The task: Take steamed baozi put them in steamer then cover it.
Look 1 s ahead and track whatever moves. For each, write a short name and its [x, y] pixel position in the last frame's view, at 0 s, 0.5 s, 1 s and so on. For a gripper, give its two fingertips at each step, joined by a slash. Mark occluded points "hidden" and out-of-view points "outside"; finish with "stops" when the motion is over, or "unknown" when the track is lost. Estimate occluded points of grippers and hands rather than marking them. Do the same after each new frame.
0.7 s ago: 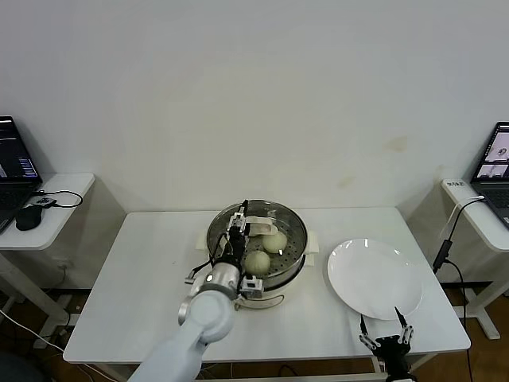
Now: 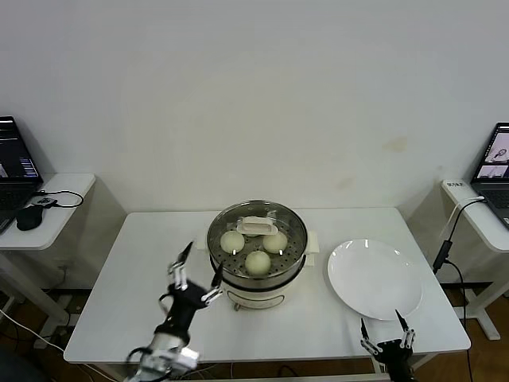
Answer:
robot's left gripper: [199, 237]/[226, 259] [145, 283]/[185, 288] [127, 311]/[166, 311]
robot's right gripper: [397, 312]/[364, 318] [389, 311]/[356, 320] [376, 312]/[343, 322]

